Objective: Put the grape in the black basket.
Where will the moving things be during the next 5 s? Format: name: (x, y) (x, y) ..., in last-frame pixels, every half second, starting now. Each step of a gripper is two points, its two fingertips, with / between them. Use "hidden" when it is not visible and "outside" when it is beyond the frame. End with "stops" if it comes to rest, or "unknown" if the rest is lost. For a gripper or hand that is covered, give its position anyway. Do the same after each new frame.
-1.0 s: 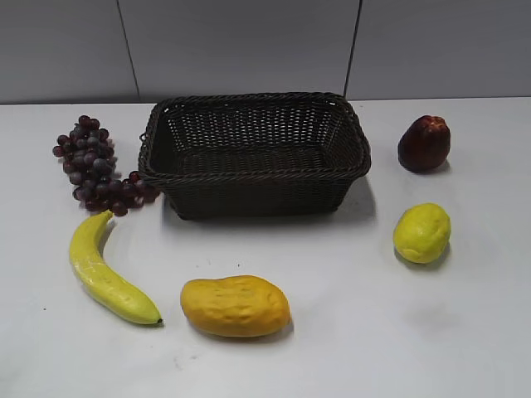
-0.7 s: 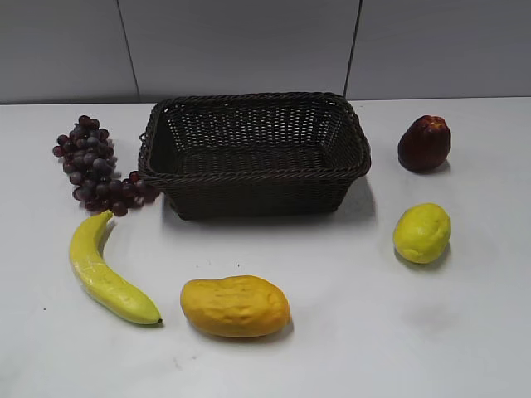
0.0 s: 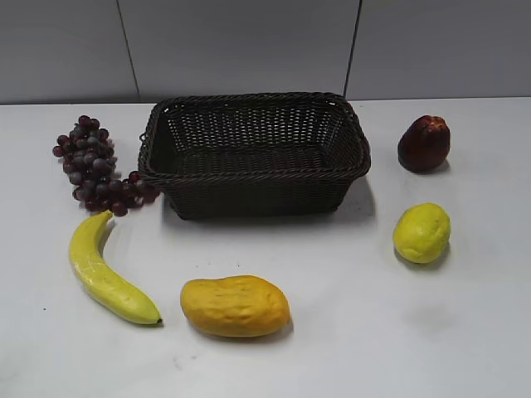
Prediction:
bunch of dark purple grapes: (99, 169) (99, 169) (99, 169) (99, 169) (99, 169) (99, 169) (100, 173) (100, 176) (94, 144) (105, 64) (179, 36)
robot's left gripper: outside outside outside outside outside/(8, 115) (50, 143)/(94, 149) (74, 173)/(117, 178) (79, 195)/(115, 196) (84, 154)/(106, 155) (67, 24)/(91, 24) outside

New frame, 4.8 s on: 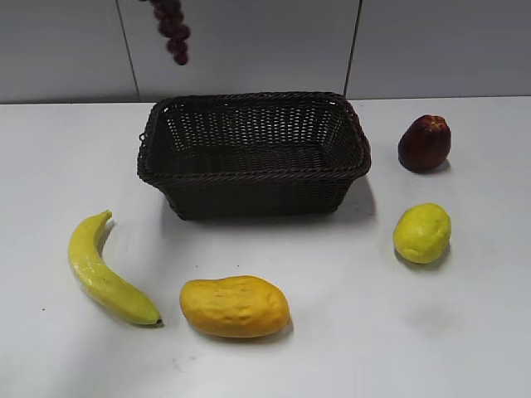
bunch of dark purple grapes: (169, 23) (199, 63) (228, 103) (252, 137) (252, 143) (253, 150) stops
robot's left gripper: outside outside (258, 86)/(278, 93) (239, 108)/(280, 124) (163, 80)/(209, 90) (23, 120)/(71, 124) outside/(20, 118) outside outside outside outside

